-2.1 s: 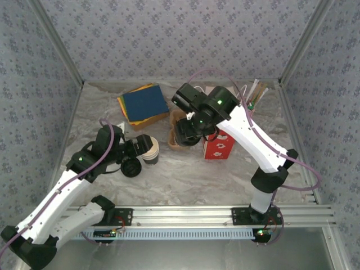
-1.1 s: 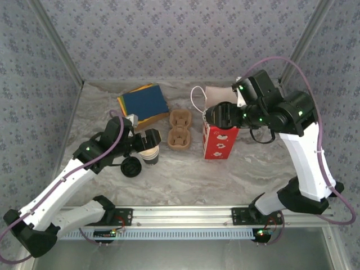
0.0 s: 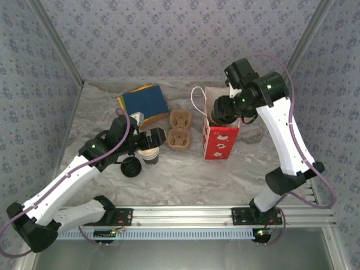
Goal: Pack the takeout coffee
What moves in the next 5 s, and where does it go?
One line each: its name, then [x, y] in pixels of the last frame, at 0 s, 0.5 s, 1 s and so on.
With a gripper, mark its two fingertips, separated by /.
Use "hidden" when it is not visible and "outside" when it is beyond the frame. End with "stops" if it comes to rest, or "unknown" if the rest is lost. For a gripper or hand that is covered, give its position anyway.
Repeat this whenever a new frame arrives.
red paper bag: [219, 125] [219, 125] [219, 125] [219, 125] [220, 125] [220, 125] [220, 125] [221, 127] [223, 129] stops
robot's left gripper: [145, 140]/[163, 135] [146, 142]/[164, 138] [146, 143]/[164, 139] [146, 144]/[165, 140] [149, 136]/[168, 133] [150, 132]/[168, 130] stops
robot's right gripper: [220, 113]/[237, 113] [216, 113]/[233, 112] [216, 117]/[232, 115] [214, 119]/[230, 118] [213, 121]/[229, 120] [214, 123]/[230, 123] [213, 125]/[229, 126] [215, 132]/[231, 133] [217, 135]/[234, 135] [217, 138]/[234, 138] [216, 135]/[232, 135]

